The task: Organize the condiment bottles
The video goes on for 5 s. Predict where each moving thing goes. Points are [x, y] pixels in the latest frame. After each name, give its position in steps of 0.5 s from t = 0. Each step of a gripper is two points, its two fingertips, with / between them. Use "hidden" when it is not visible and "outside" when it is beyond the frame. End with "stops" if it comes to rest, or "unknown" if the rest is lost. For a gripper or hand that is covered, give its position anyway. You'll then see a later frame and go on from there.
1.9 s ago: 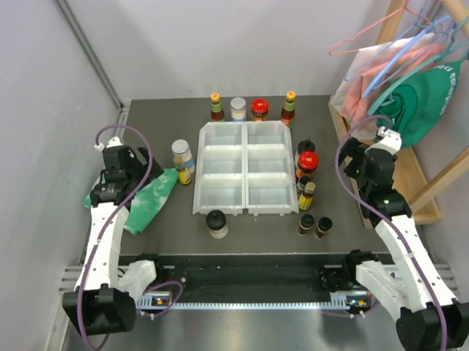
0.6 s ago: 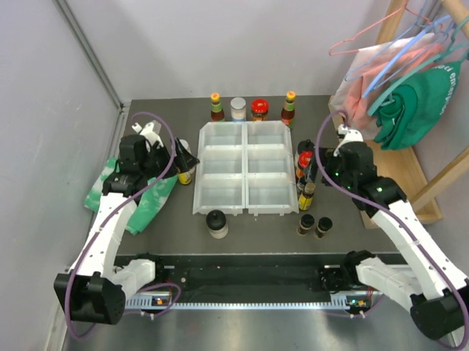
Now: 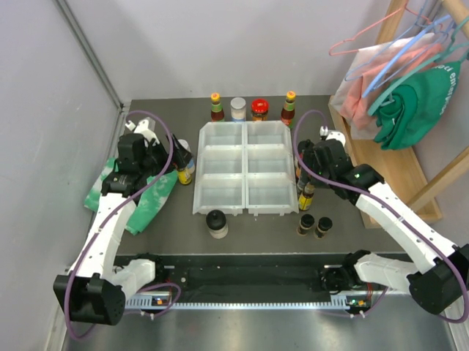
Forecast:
small yellow-label bottle: [306, 197] [306, 197] [306, 197] [311, 197] [303, 180] [273, 184] [258, 182] [256, 185] stops
robot's left gripper: [171, 162]/[192, 155] [168, 164]/[190, 156] [167, 165]/[189, 156] [166, 166]/[187, 157] [165, 168]/[186, 159] [163, 168]/[185, 159] [161, 168]/[183, 159] [163, 168]/[184, 160] [163, 168]/[185, 161] [166, 170]/[185, 163] [168, 168]/[187, 161]
robot's right gripper: [302, 176]/[326, 178] [303, 183]/[320, 184] [307, 186]/[315, 186] [314, 187]/[321, 187] [311, 165]/[319, 164] [268, 174]/[275, 171] [255, 171]/[261, 168] [252, 176]/[259, 174] [243, 178]/[266, 170] [250, 167]/[278, 160] [265, 173]/[293, 168]

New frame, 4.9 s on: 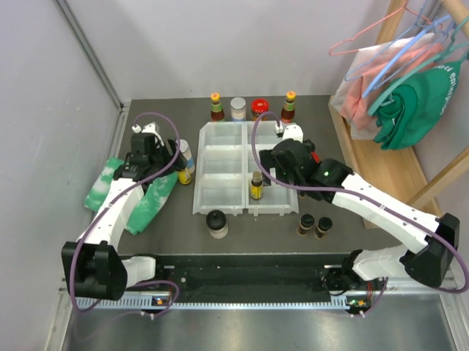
small yellow-label bottle: [182, 170] [182, 170] [182, 170] [181, 171] [178, 164] [215, 164] [261, 171] [271, 179] [276, 185] stops
robot's left gripper: [168, 169]/[187, 161] [165, 164]/[184, 157] [169, 166]/[184, 160] [174, 164]/[180, 161] [163, 159]/[171, 156] [202, 149]/[210, 149] [255, 159]/[262, 163] [273, 164]/[279, 168] [274, 175]/[281, 180] [275, 176]/[282, 181] [270, 165]/[292, 179]
robot's right gripper: [265, 173]/[293, 168] [271, 174]/[299, 169] [275, 176]/[303, 172] [276, 176]/[305, 173] [280, 174]/[309, 172] [295, 170]/[325, 170] [326, 167]/[357, 176] [340, 168]/[371, 180] [341, 168]/[372, 180] [343, 168]/[374, 181] [341, 172]/[371, 184]

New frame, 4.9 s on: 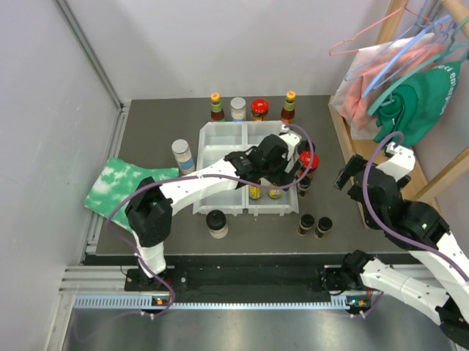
robot's left gripper: [270, 167]/[291, 181] [256, 154]/[281, 167] [212, 182]/[238, 188] [194, 190]/[221, 194] [185, 189]/[213, 192] [180, 184]/[208, 186] [182, 179]/[211, 181] [184, 178]/[212, 180] [185, 179]/[214, 181] [176, 177]/[206, 177] [155, 179]/[183, 171]
robot's right gripper: [342, 170]/[373, 182] [331, 192]/[361, 202] [320, 211]/[347, 221] [317, 217]/[343, 226] [312, 216]/[336, 224] [319, 214]/[339, 222] [318, 215]/[338, 222] [319, 223]/[333, 227] [325, 220]/[337, 224] [318, 176]/[330, 178] [249, 167]/[260, 163]

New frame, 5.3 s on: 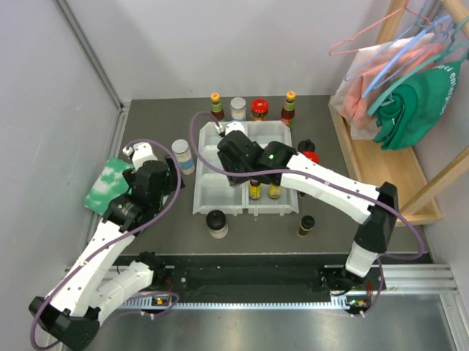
small black-capped spice jar: [234, 178] [228, 189] [229, 194] stops
robot's right gripper: [230, 176]/[241, 171] [222, 189]/[232, 184] [224, 194]/[233, 190] [225, 195]/[235, 192] [225, 196]/[242, 190] [233, 184]/[254, 179] [285, 206]/[312, 205] [299, 222]/[325, 224] [293, 219]/[318, 221] [295, 218]/[316, 220] [301, 219]/[312, 220]

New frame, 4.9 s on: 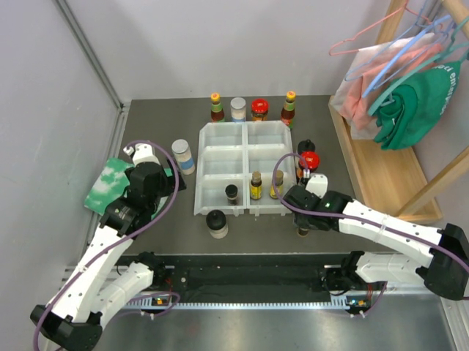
small black-capped spice jar: [306, 224] [306, 222] [258, 184] [219, 172] [218, 177] [222, 184] stops
robot's left gripper: [154, 181]/[180, 174] [154, 180]/[181, 173] [154, 179]/[180, 172] [148, 180]/[175, 172] [144, 181]/[171, 172] [137, 182]/[163, 170] [131, 185]/[157, 171] [129, 186]/[154, 171] [129, 186]/[154, 171] [134, 186]/[159, 172] [135, 186]/[161, 173]
robot's right gripper: [300, 219]/[312, 220] [302, 215]/[314, 216] [254, 177]/[266, 174] [215, 168]/[226, 162] [206, 179]/[216, 173] [217, 183]/[226, 177] [218, 181]/[228, 177] [218, 184]/[234, 176] [222, 163]/[247, 153] [280, 149]/[309, 147] [292, 147]/[320, 149]

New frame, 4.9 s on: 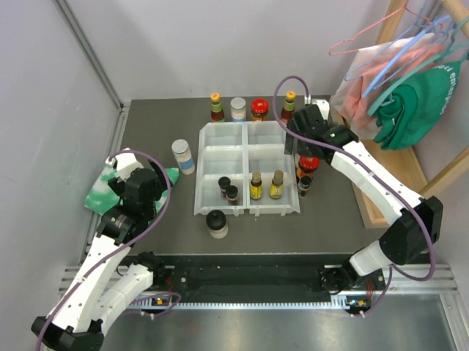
small black-capped spice jar: [303, 186] [303, 186] [303, 186] [303, 186] [303, 186] [305, 187] [308, 182] [291, 149] [228, 154] [209, 178] [212, 187]
robot's left gripper: [135, 186]/[161, 173] [136, 186]/[162, 173] [137, 186]/[163, 173] [138, 186]/[164, 174] [138, 186]/[164, 174] [138, 186]/[164, 174] [137, 186]/[163, 174] [138, 190]/[164, 178] [130, 192]/[156, 177] [122, 194]/[147, 178] [121, 195]/[146, 178]
robot's right gripper: [293, 148]/[321, 150] [293, 143]/[319, 146] [298, 150]/[324, 154] [300, 172]/[326, 175] [294, 180]/[314, 182] [300, 180]/[310, 182] [306, 178]/[316, 179] [288, 133]/[300, 133] [222, 152]/[232, 147] [203, 176]/[212, 170] [205, 188]/[214, 183]

